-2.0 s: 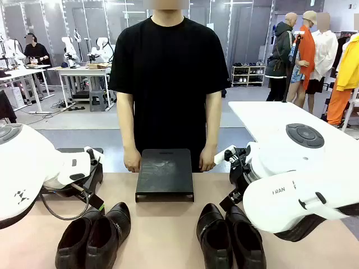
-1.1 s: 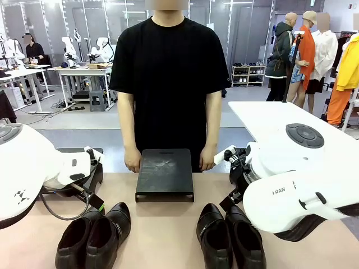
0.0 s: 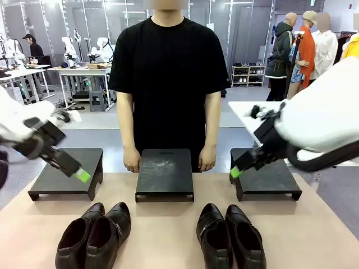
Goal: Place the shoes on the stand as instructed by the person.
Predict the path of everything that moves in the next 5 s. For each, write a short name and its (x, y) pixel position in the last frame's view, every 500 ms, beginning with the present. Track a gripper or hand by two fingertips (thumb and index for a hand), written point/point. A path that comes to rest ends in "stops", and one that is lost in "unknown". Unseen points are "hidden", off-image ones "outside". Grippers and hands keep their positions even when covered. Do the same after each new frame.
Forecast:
hand on the left: (140, 168)/(137, 171) (140, 168)/(137, 171) (141, 167)/(138, 171) (143, 167)/(139, 171) (140, 168)/(137, 173) (137, 170)/(133, 175) (133, 171)/(129, 177) (129, 171)/(124, 177) (133, 171)/(129, 177) (141, 170)/(138, 176) (142, 168)/(138, 173)
hand on the right: (199, 168)/(202, 171) (200, 168)/(203, 171) (203, 169)/(205, 172) (205, 170)/(208, 173) (215, 134)/(221, 133) (227, 89)/(236, 84) (233, 63)/(246, 58) (219, 118)/(237, 124) (216, 125)/(235, 135) (219, 124)/(236, 136) (220, 125)/(236, 137)
robot's left gripper: (90, 183)/(76, 176) (19, 156)/(25, 163) outside outside outside stops
robot's right gripper: (252, 171)/(232, 176) (300, 159)/(290, 150) outside outside outside outside outside outside outside outside (303, 203)/(278, 186)

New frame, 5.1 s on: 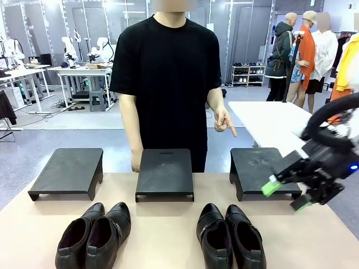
pair of black shoes: (232, 239) (232, 239) (232, 239) (232, 239) (232, 239) (232, 239) (232, 239) (241, 232) (276, 207) (307, 194) (306, 195)
hand on the right: (220, 125)/(236, 137) (220, 125)/(236, 137) (220, 125)/(236, 137) (219, 124)/(236, 137) (219, 123)/(236, 136) (218, 123)/(235, 135) (217, 121)/(234, 134) (216, 120)/(233, 132) (215, 118)/(231, 131) (214, 116)/(231, 129) (215, 115)/(232, 128)
robot's right gripper: (292, 208)/(266, 192) (263, 217)/(234, 204) (251, 225)/(221, 217) (244, 238)/(215, 231) (245, 249)/(218, 244) (242, 251)/(223, 250) (234, 251)/(230, 251) (240, 243)/(237, 243) (287, 210)/(284, 210) (315, 199)/(313, 199) (314, 202)/(311, 202)

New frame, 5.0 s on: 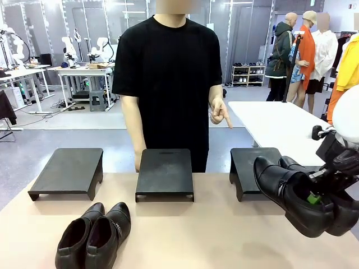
pair of black shoes: (306, 195) (298, 178) (290, 161) (273, 160) (265, 159) (263, 159) (262, 160) stops
hand on the left: (144, 168)/(140, 173) (144, 168)/(140, 173) (144, 168)/(140, 173) (144, 168)/(140, 173) (144, 168)/(140, 173) (145, 168)/(141, 173) (145, 167)/(141, 172) (146, 167)/(142, 172) (147, 167)/(142, 172) (150, 164)/(145, 169) (156, 163)/(152, 168)
hand on the right: (215, 115)/(232, 128) (215, 115)/(232, 128) (215, 115)/(232, 128) (215, 115)/(231, 127) (214, 116)/(231, 128) (215, 116)/(231, 128) (215, 117)/(229, 128) (215, 117)/(228, 128) (215, 124)/(225, 133) (217, 156)/(222, 157) (214, 159)/(219, 160)
robot's right gripper: (314, 202)/(311, 202) (310, 189)/(307, 189) (294, 166)/(292, 166) (278, 165)/(275, 165) (269, 163)/(267, 163) (267, 164)/(265, 164) (266, 167)/(262, 166) (276, 162)/(255, 161) stops

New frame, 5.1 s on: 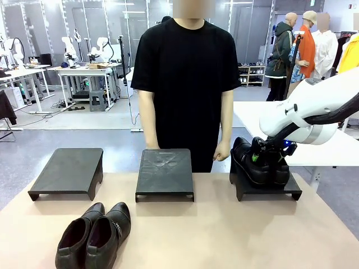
hand on the left: (158, 163)/(154, 168) (156, 161)/(152, 166) (155, 159)/(150, 164) (146, 163)/(142, 168) (141, 161)/(138, 166) (130, 112)/(124, 109) (111, 89)/(95, 85) (107, 131)/(87, 138) (106, 132)/(85, 139) (109, 131)/(88, 139) (111, 131)/(90, 139)
hand on the right: (214, 160)/(218, 161) (212, 163)/(217, 164) (211, 164)/(215, 167) (201, 168)/(205, 171) (200, 171)/(204, 174) (208, 171)/(212, 175) (199, 170)/(204, 173) (193, 169)/(197, 173) (192, 170)/(196, 174) (198, 171)/(202, 175) (203, 171)/(207, 176)
robot's left gripper: outside outside outside outside outside outside outside outside outside (13, 176)/outside (51, 205)/(23, 207)
robot's right gripper: (276, 161)/(255, 159) (281, 158)/(259, 154) (321, 165)/(309, 150) outside outside outside stops

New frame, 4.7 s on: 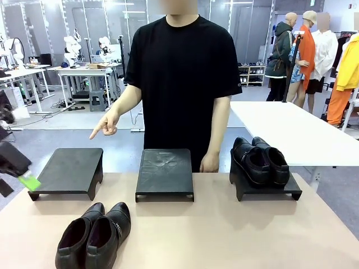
robot's left gripper: (33, 187)/(10, 192) (61, 216)/(32, 216) (81, 221)/(52, 220) (82, 220)/(53, 220) (87, 226)/(56, 228) (98, 239)/(66, 243) (106, 239)/(75, 242) (107, 242)/(76, 244) (98, 243)/(90, 244) (96, 246)/(90, 246) (95, 244)/(92, 244)

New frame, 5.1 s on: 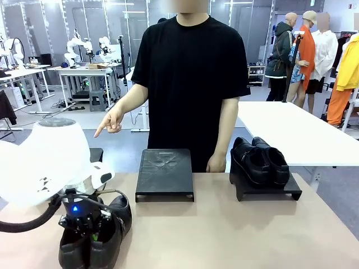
pair of black shoes: (95, 235) (86, 219) (86, 222) (77, 205) (58, 162) (54, 152) (59, 153) (62, 157) (65, 161) stops
hand on the left: (114, 128)/(94, 137) (115, 125)/(95, 134) (119, 123)/(98, 133) (121, 123)/(99, 133) (121, 123)/(100, 133) (120, 122)/(98, 132) (120, 121)/(98, 131) (120, 120)/(97, 129) (119, 119)/(96, 128) (118, 121)/(95, 130) (119, 122)/(96, 132)
hand on the right: (207, 171)/(211, 175) (207, 171)/(211, 175) (206, 171)/(210, 176) (205, 171)/(210, 176) (205, 171)/(210, 176) (202, 172)/(207, 177) stops
robot's left gripper: (95, 241)/(93, 241) (86, 225)/(83, 225) (86, 228)/(83, 228) (82, 219)/(79, 219) (55, 169)/(53, 169) (52, 160)/(50, 160) (57, 157)/(55, 157) (62, 161)/(60, 161) (62, 166)/(60, 166) (64, 165)/(62, 165) (71, 164)/(57, 164)

